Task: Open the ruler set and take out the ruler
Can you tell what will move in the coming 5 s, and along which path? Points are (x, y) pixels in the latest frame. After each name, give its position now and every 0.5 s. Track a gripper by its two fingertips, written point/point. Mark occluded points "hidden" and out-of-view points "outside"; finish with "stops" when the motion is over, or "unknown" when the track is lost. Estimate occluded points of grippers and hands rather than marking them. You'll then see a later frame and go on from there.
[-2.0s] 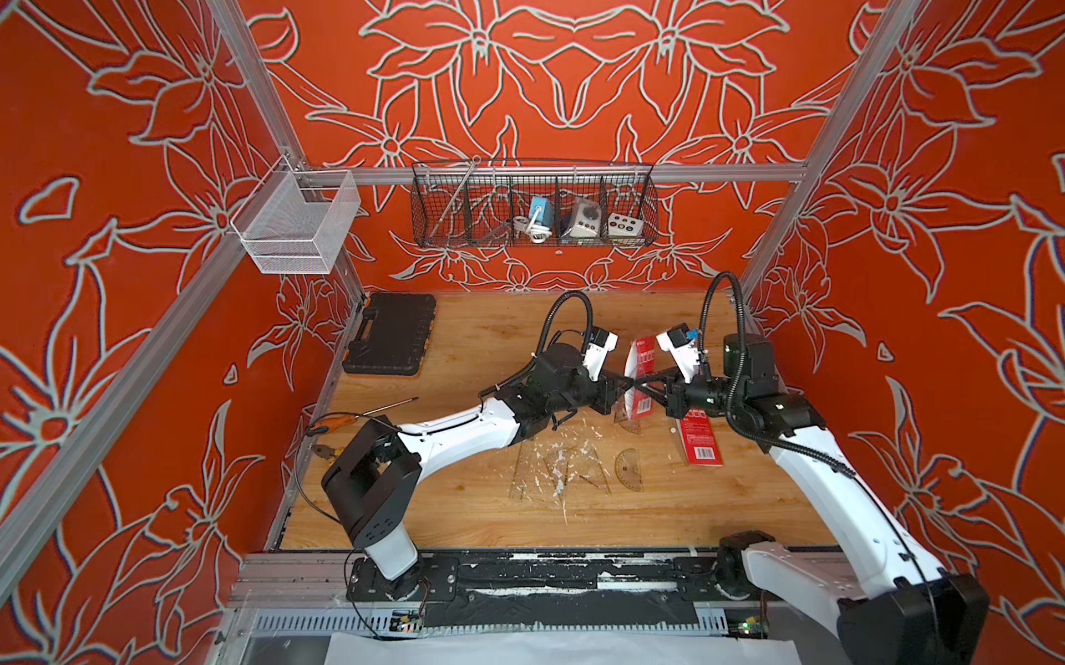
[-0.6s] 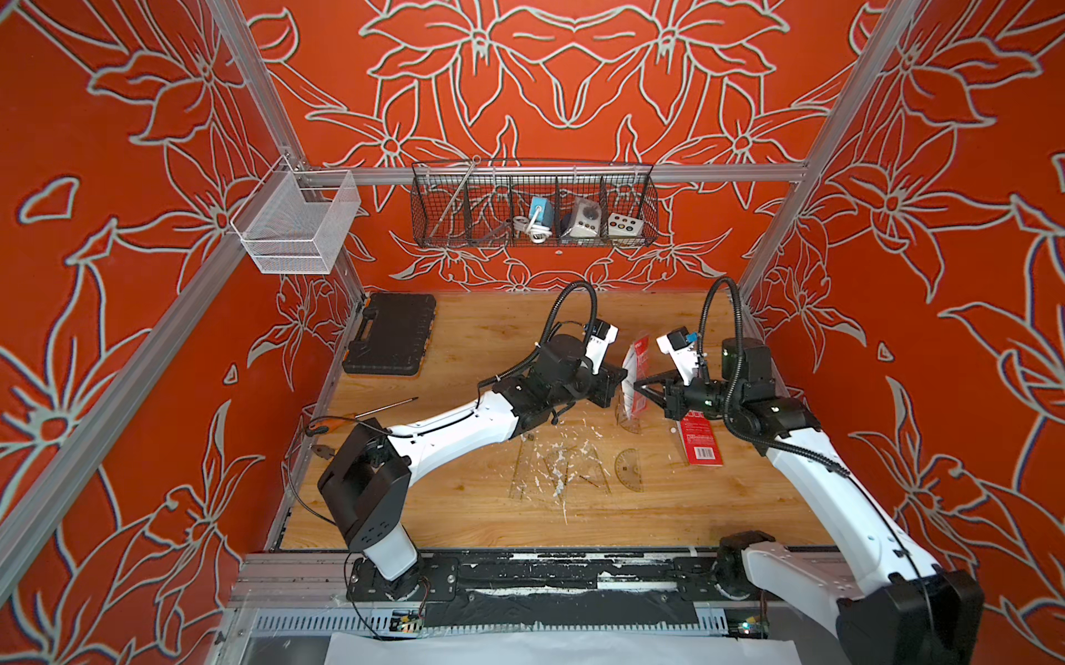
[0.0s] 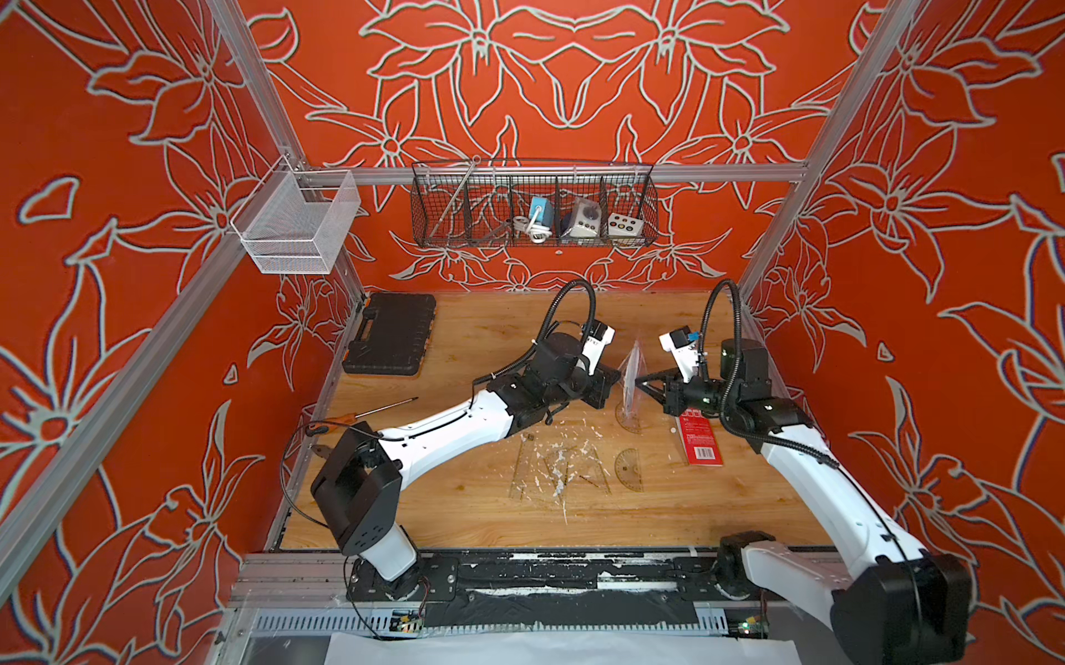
red ruler set pouch with barcode: (631, 377) (632, 377) (634, 378) (636, 379) (638, 377) (639, 377) (640, 377) (647, 371) (655, 363) stops
clear triangle ruler: (627, 374) (621, 362) (605, 364) (588, 384) (593, 417) (596, 421) (596, 421) (596, 421) (596, 421) hidden hidden
robot's left gripper: (620, 375)/(620, 375) (614, 364)/(615, 364) (580, 337)/(580, 337) (581, 381)/(581, 381) (583, 413)/(583, 413) (588, 405)/(592, 404) (581, 402)/(586, 402) (589, 385)/(599, 389) (588, 399)/(602, 411) (613, 409)/(627, 427) (632, 394)/(647, 411)
robot's right gripper: (637, 381)/(638, 381) (638, 380)/(639, 379) (640, 380)/(641, 379) (641, 381)/(642, 380) (643, 380)/(644, 380) (643, 382)/(644, 381) (645, 381)/(646, 381) (652, 373)/(653, 372) (660, 366)/(662, 366) (664, 357)/(666, 357) (663, 356)/(664, 357)

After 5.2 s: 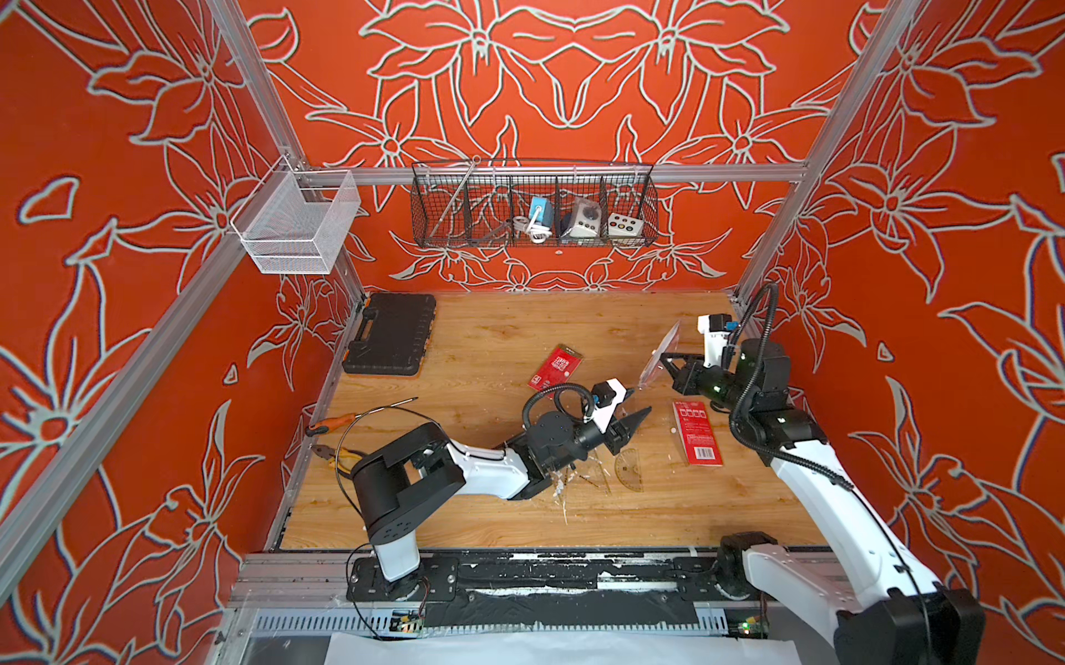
clear triangle ruler: hidden hidden hidden (651, 367) (634, 357) (607, 340) (585, 331) (578, 358) (572, 386) (572, 402) (572, 410)
robot's left gripper: (636, 392)/(651, 409) (637, 389)/(652, 404) (630, 389)/(645, 403) (637, 375)/(650, 386) (641, 383)/(642, 384) (624, 359)/(624, 360) (560, 323)/(560, 323) (549, 333)/(550, 333) (563, 374)/(563, 374) (563, 389)/(563, 389) (560, 396)/(562, 395)

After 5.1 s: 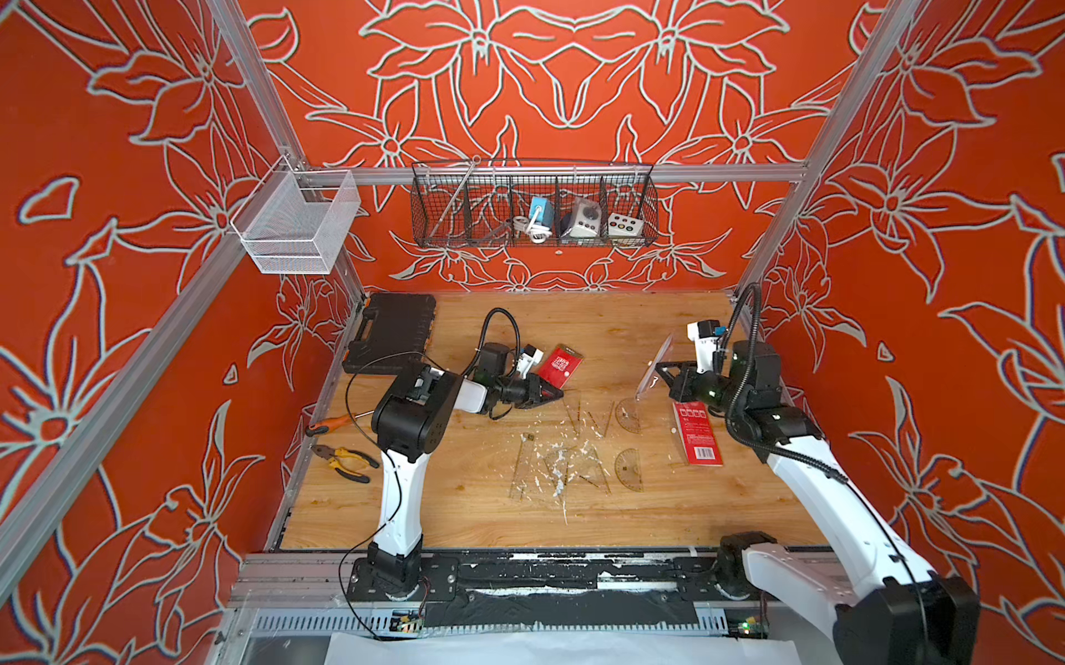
red ruler set pouch with barcode: (652, 366) (647, 369) (642, 372) (639, 373) (636, 374) (633, 374) (630, 375) (629, 377) (627, 379) (623, 382) (621, 389)
robot's left gripper: (560, 397)/(563, 395) (555, 388)/(561, 386) (570, 347)/(577, 349) (622, 370)/(623, 370) (630, 382)/(630, 382) (630, 390)/(630, 390) (628, 383)/(630, 384) (626, 375)/(635, 379) (626, 383)/(633, 386) stops
robot's right gripper: (657, 366)/(658, 366) (656, 366)/(658, 366) (646, 372)/(647, 372) (636, 375)/(637, 375) (636, 374)/(637, 374) (636, 375)/(638, 374) (634, 379)/(635, 379) (627, 382)/(628, 382) (618, 388)/(619, 387) (612, 390)/(613, 389) (606, 397)/(607, 396)

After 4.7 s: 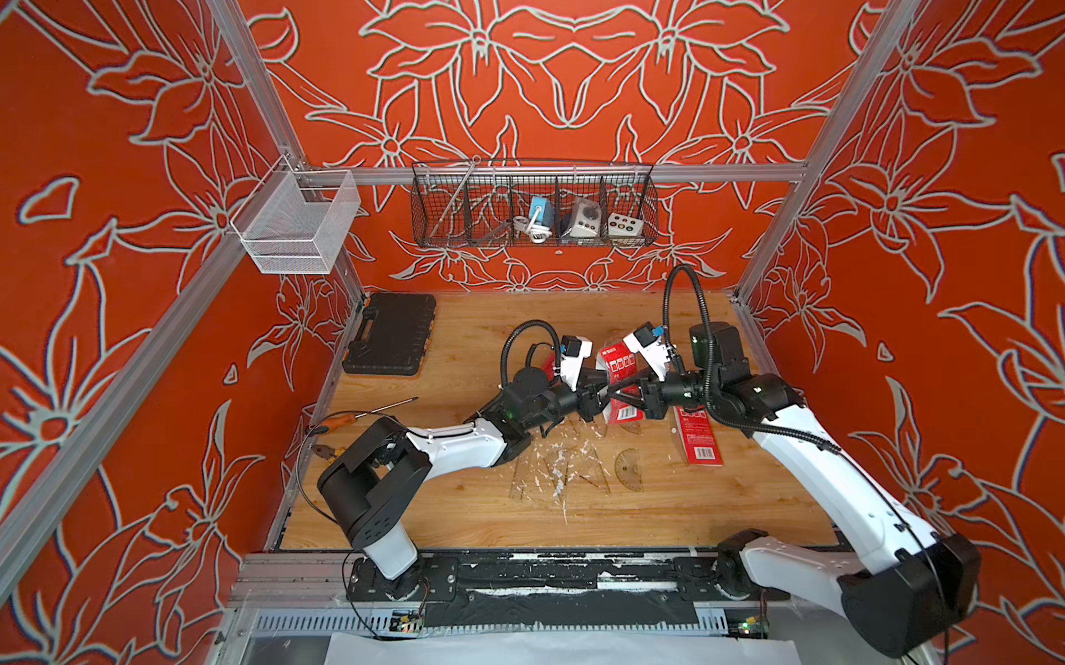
red ruler set pouch with barcode: (621, 384) (621, 394) (622, 397) (625, 395) (625, 392) (619, 390) (639, 395) (693, 408) (703, 424) (714, 431) (721, 431)
clear straight ruler: hidden hidden hidden hidden hidden (607, 370) (573, 357) (530, 395) (526, 401) stops
robot's left gripper: (618, 377)/(625, 383) (626, 386)/(629, 390) (632, 394)/(633, 395) (631, 395)/(631, 395) (620, 392)/(621, 393) (606, 360)/(606, 360) (566, 347)/(567, 347) (525, 393)/(525, 393) stops
robot's right gripper: (608, 393)/(608, 392) (604, 402)/(605, 401) (604, 407)/(605, 406) (614, 402)/(615, 401) (621, 392)/(622, 391) (618, 393)/(619, 392) (643, 388)/(645, 387) (698, 394)/(700, 394) (702, 408)/(704, 408) (695, 417)/(701, 416) (685, 414)/(701, 412)

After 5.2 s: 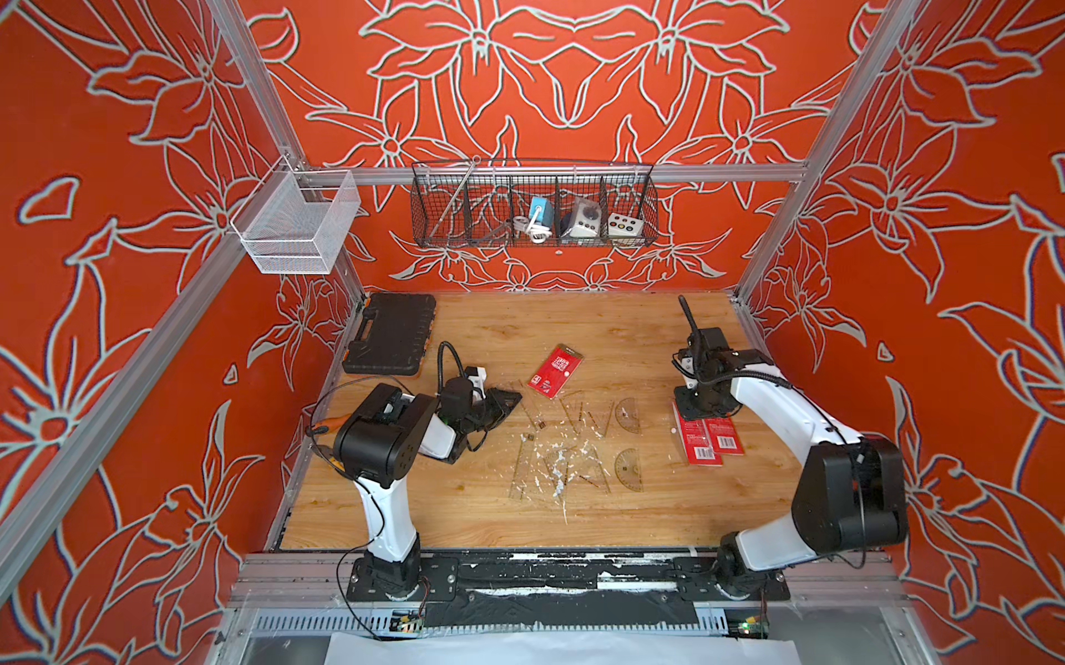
red ruler set pouch with white logo: (556, 369) (556, 369) (556, 369) (556, 369) (556, 369) (556, 369) (556, 369) (553, 368) (558, 353) (575, 350) (581, 353)
robot's left gripper: (518, 400)/(521, 397) (515, 392)/(520, 389) (528, 350)/(534, 349) (537, 359)/(543, 359) (536, 368)/(542, 369) (538, 369)/(542, 369) (538, 369)/(542, 370) (536, 369)/(542, 370) (518, 346)/(528, 346) (534, 354)/(543, 355) (559, 361)/(567, 364)
robot's right gripper: (683, 414)/(700, 412) (667, 400)/(684, 398) (617, 378)/(632, 377) (585, 363)/(600, 364) (563, 368)/(579, 368) (560, 375)/(575, 376) (563, 374)/(569, 374) (562, 372)/(567, 373) (567, 355)/(572, 356) (590, 347)/(595, 346) (598, 353)/(602, 352)

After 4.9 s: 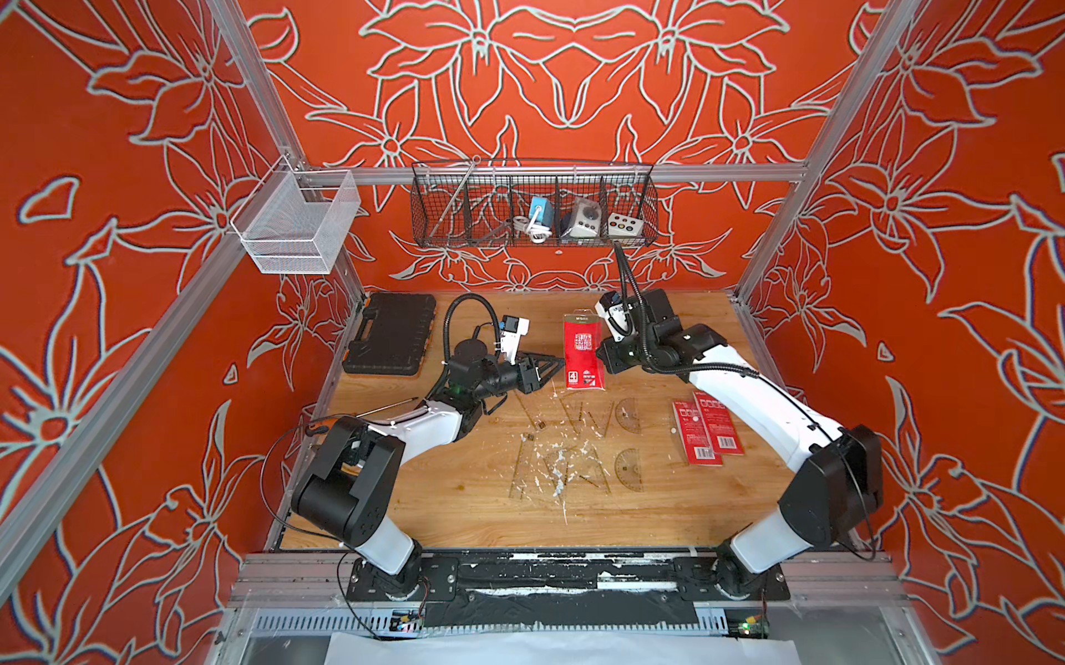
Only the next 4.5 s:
red ruler set pouch with white logo: (582, 352) (574, 358) (568, 360) (568, 358) stops
robot's right gripper: (597, 353)/(602, 351) (593, 355)/(597, 354) (586, 361)/(590, 359) (589, 360)/(605, 353) (578, 354)/(596, 349) (580, 353)/(595, 349) (582, 349)/(584, 349) (575, 344)/(591, 340) (567, 348)/(585, 344) (565, 347)/(583, 341)

